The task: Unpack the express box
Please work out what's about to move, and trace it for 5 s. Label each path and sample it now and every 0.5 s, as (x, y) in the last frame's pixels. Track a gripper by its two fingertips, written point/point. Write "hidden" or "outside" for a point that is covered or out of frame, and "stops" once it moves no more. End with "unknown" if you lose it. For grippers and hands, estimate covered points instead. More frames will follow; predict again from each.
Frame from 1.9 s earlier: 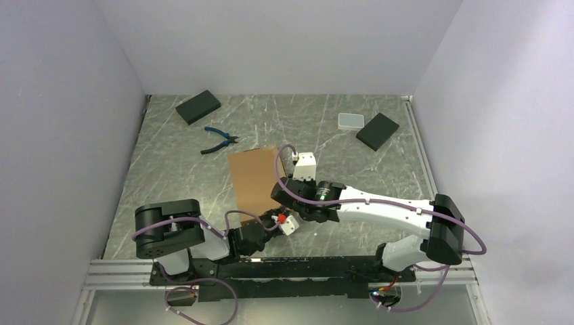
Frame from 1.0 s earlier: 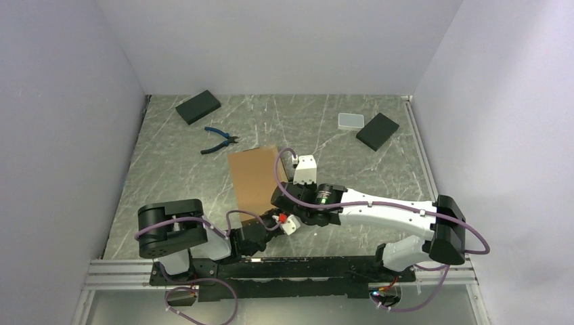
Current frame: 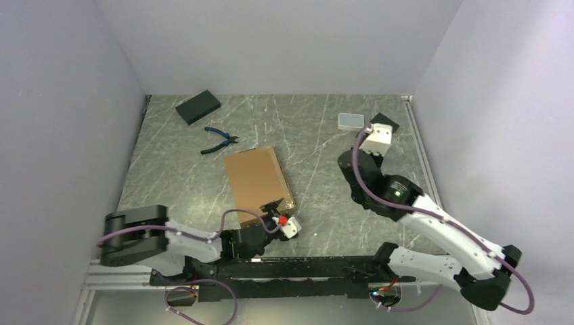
brown cardboard box: (260, 187) (260, 187) (260, 187) (260, 187) (260, 187) (260, 187) (260, 187) (268, 181) (275, 168) stops
red utility knife: hidden (344, 166) (349, 179) (347, 185) (341, 187) stops
robot's left gripper: (284, 199)/(297, 217) (235, 146)/(260, 154) (213, 169)/(235, 161) (219, 178)/(239, 169) (223, 186)/(242, 177) (227, 187)/(245, 177) (228, 193)/(241, 183) (242, 187)/(249, 179) (255, 174)/(262, 166) (252, 190)/(263, 182) (242, 192)/(256, 184)
robot's right gripper: (359, 153)/(365, 154) (349, 172)/(354, 171) (350, 182)/(355, 180) (345, 188)/(352, 183) (336, 186)/(344, 182) (299, 167)/(323, 161) (274, 177)/(291, 180) (276, 178)/(292, 181) (264, 169)/(283, 167) (254, 163)/(273, 159) (258, 153)/(280, 146)

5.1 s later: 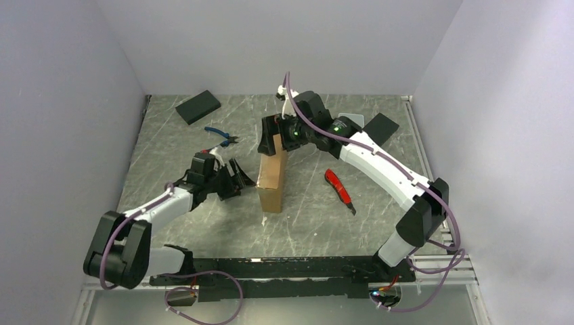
brown cardboard box: (273, 167) (273, 167) (273, 167) (273, 176) (285, 188) (279, 180) stops
robot's left gripper: (240, 192)/(254, 184) (211, 167)/(232, 161) (211, 180)/(231, 174) (210, 182)/(231, 175) (204, 180)/(226, 175) (202, 181)/(224, 175) (202, 181)/(224, 175) (203, 180)/(224, 175) (208, 176)/(228, 172) (208, 175)/(228, 171) (205, 173)/(226, 168)
robot's right gripper: (260, 149)/(282, 142) (275, 133)/(303, 139) (262, 144)/(288, 146) (259, 159)/(275, 150) (277, 190)/(273, 169) (276, 188)/(268, 161) (279, 139)/(298, 111) (356, 117)/(380, 130) (331, 167)/(350, 166) (323, 184)/(338, 182) (334, 182)/(342, 179)

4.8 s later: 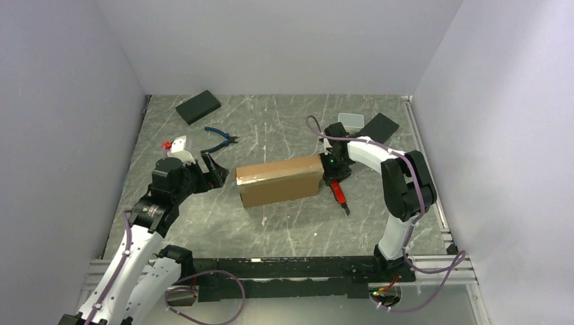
red utility knife: (337, 191) (351, 176) (341, 138) (318, 154) (301, 165) (299, 164) (297, 165) (294, 161) (288, 144) (282, 145) (287, 145)
robot's left gripper: (206, 175)/(227, 170) (205, 169)/(227, 164) (228, 155)/(245, 156) (287, 155)/(291, 177) (300, 150)/(302, 174) (289, 153)/(290, 183) (306, 160)/(303, 186) (309, 170)/(308, 179) (294, 151)/(298, 158) (281, 149)/(287, 154) (281, 149)/(287, 155)
robot's right gripper: (329, 184)/(337, 182) (345, 167)/(354, 165) (335, 132)/(344, 126) (304, 162)/(304, 149) (299, 170)/(297, 156) (298, 168)/(297, 156) (295, 170)/(293, 157) (293, 167)/(292, 154) (289, 164)/(297, 135) (283, 127)/(304, 121) (268, 131)/(283, 128)

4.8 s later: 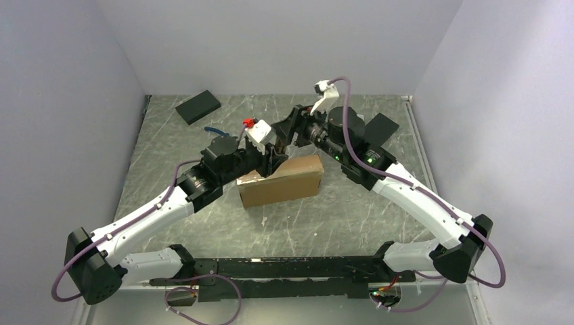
red utility knife: (281, 146) (302, 142) (322, 137) (328, 139) (334, 140) (334, 141) stops
robot's left gripper: (281, 150)/(287, 155) (280, 149)/(287, 157) (276, 151)/(290, 177) (293, 155)/(300, 181) (295, 153)/(302, 177) (297, 156)/(303, 178) (299, 159)/(303, 177) stops
robot's right gripper: (272, 125)/(286, 123) (277, 134)/(281, 133) (323, 120)/(328, 119) (339, 122)/(344, 122) (337, 124)/(343, 124) (333, 124)/(339, 124) stops

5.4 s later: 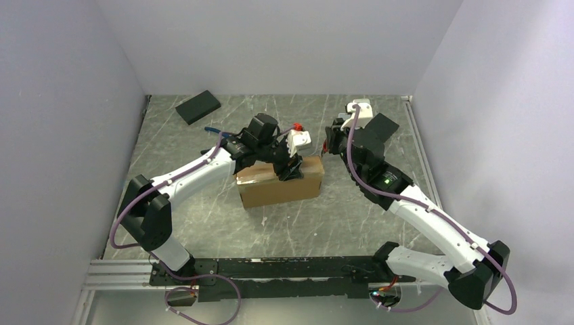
red utility knife: (328, 143) (327, 144) (327, 144) (331, 149) (332, 153) (333, 154) (334, 155) (334, 157) (335, 159) (336, 161) (341, 161)
robot's right gripper: (329, 126)/(334, 126) (327, 127)/(333, 126) (326, 128)/(332, 128) (329, 135)/(334, 135) (329, 142)/(334, 141) (330, 145)/(336, 144) (331, 146)/(337, 145) (332, 148)/(337, 147) (332, 149)/(337, 148) stops

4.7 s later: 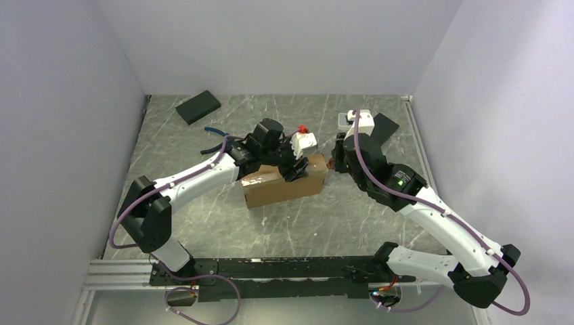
brown cardboard box: (283, 180) (283, 180) (283, 180) (283, 180) (283, 180) (293, 180) (306, 180) (319, 180) stops
red utility knife: (337, 162) (344, 160) (361, 153) (368, 145) (345, 145) (334, 145) (328, 146) (321, 147) (314, 151) (307, 156) (305, 162)
robot's left gripper: (301, 159)/(307, 174) (302, 159)/(307, 174) (300, 157)/(306, 174) (269, 134)/(285, 152) (218, 163)/(240, 171) (233, 174)/(250, 171) (265, 176)/(275, 172) (270, 172)/(282, 178) (266, 185)/(278, 206) (277, 179)/(288, 201) (288, 175)/(298, 196)
robot's right gripper: (334, 152)/(340, 151) (336, 153)/(342, 152) (364, 142)/(370, 142) (375, 136)/(381, 136) (348, 135)/(353, 134) (337, 137)/(342, 136) (333, 137)/(339, 136) (323, 137)/(329, 135) (312, 140)/(317, 138) (306, 145)/(311, 143) (303, 152)/(308, 149)

